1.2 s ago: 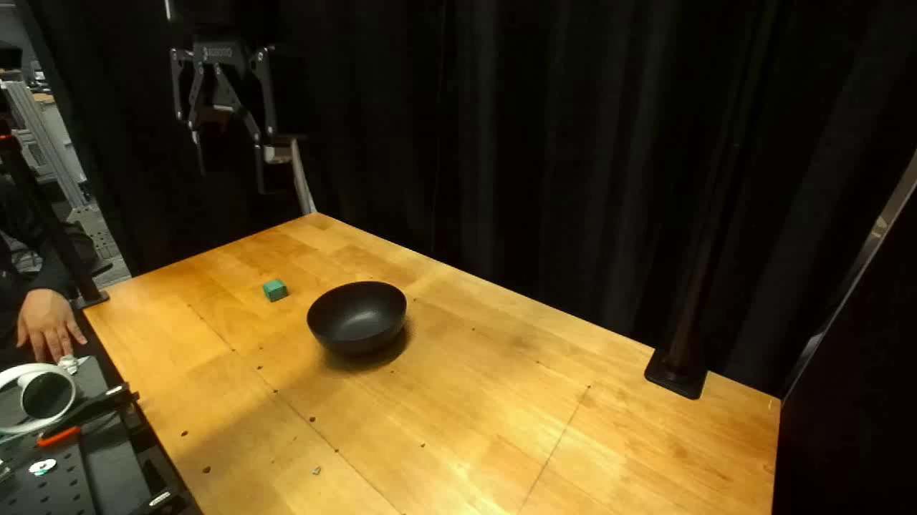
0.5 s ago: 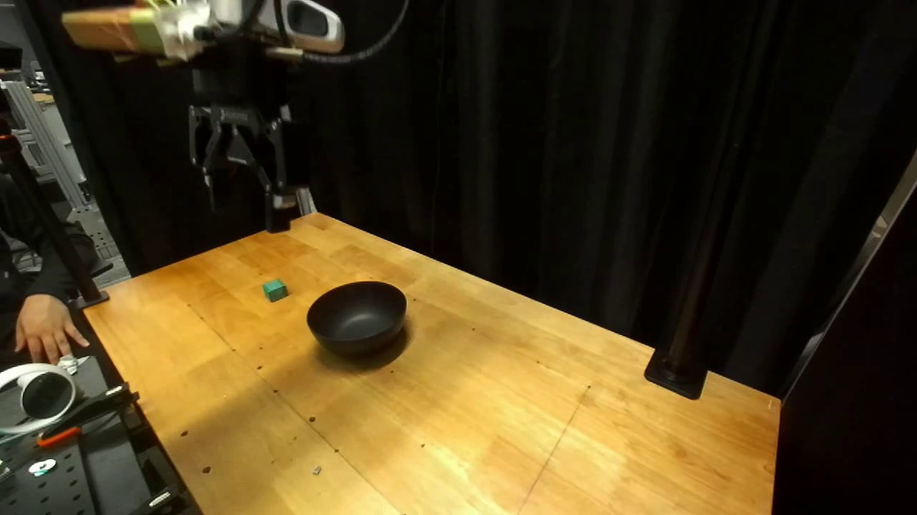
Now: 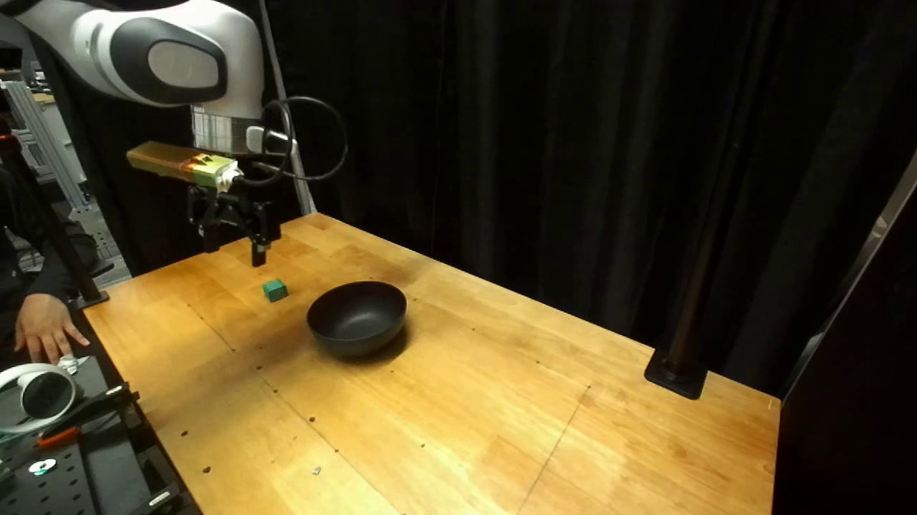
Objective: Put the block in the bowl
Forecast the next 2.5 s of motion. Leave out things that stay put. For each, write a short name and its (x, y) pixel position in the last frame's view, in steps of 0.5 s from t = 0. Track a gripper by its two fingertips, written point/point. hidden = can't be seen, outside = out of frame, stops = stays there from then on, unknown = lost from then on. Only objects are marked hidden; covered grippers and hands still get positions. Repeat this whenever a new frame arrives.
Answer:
green block: (275, 290) (275, 290) (275, 290) (275, 290) (284, 284) (333, 265)
robot gripper: (211, 252)/(259, 265) (213, 265)/(254, 275) (237, 275)/(268, 284) (261, 284)/(283, 293) (279, 282)/(296, 290) (329, 264)/(346, 269)

